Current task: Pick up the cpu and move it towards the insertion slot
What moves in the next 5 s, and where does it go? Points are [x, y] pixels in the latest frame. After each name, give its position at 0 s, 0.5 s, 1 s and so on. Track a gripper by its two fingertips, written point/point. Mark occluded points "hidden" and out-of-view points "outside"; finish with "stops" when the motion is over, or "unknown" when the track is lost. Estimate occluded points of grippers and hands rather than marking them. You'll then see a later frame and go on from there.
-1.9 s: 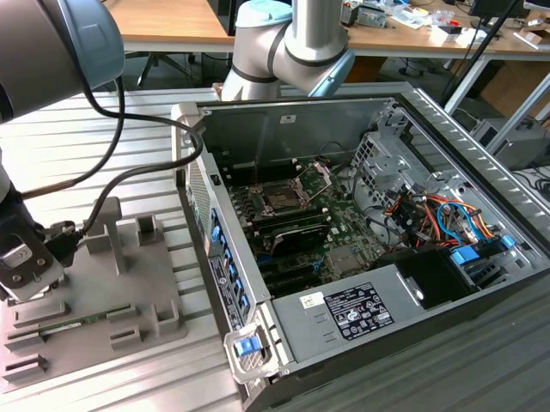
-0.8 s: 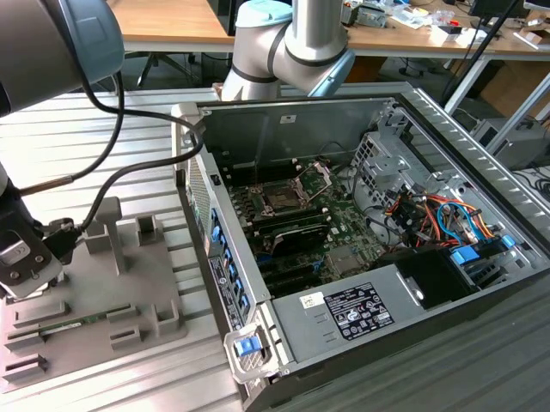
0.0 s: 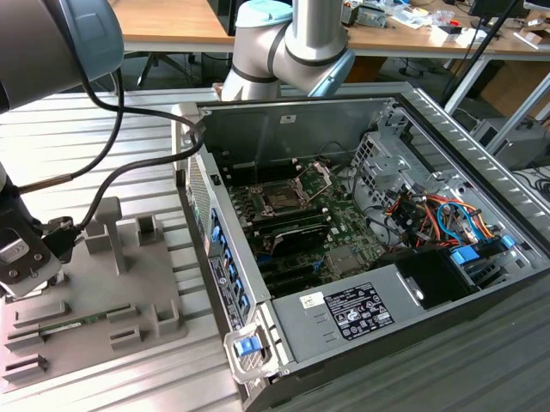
square silver CPU: [30, 283] [29, 282] [28, 282] [28, 281] [27, 280] [27, 279] [27, 277] [26, 277] stops

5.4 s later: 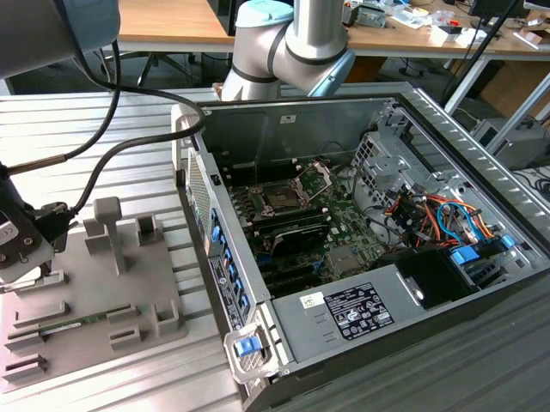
square silver CPU: [23, 273] [23, 272] [22, 271] [22, 270] [20, 268] [19, 267] [18, 265] [17, 264] stops
gripper: [62, 278]/[22, 289] [62, 277]/[21, 288] [61, 277]/[20, 287] [61, 276]/[20, 286] [60, 274]/[19, 285] [59, 273]/[18, 284] [59, 272]/[17, 283] stops

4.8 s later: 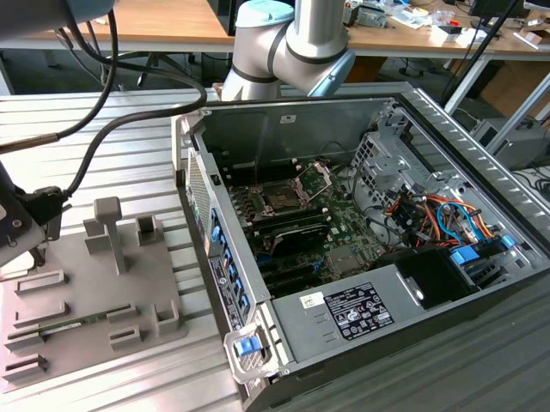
square silver CPU: [16, 262] [15, 260] [14, 259] [14, 257] [13, 256] [12, 255] [11, 254] [10, 252] [9, 251] stops
gripper: [57, 269]/[15, 280] [56, 268]/[14, 279] [56, 267]/[13, 278] [55, 266]/[12, 277] [55, 266]/[12, 276] [54, 265]/[11, 275] [54, 264]/[10, 274] [53, 262]/[9, 273] stops

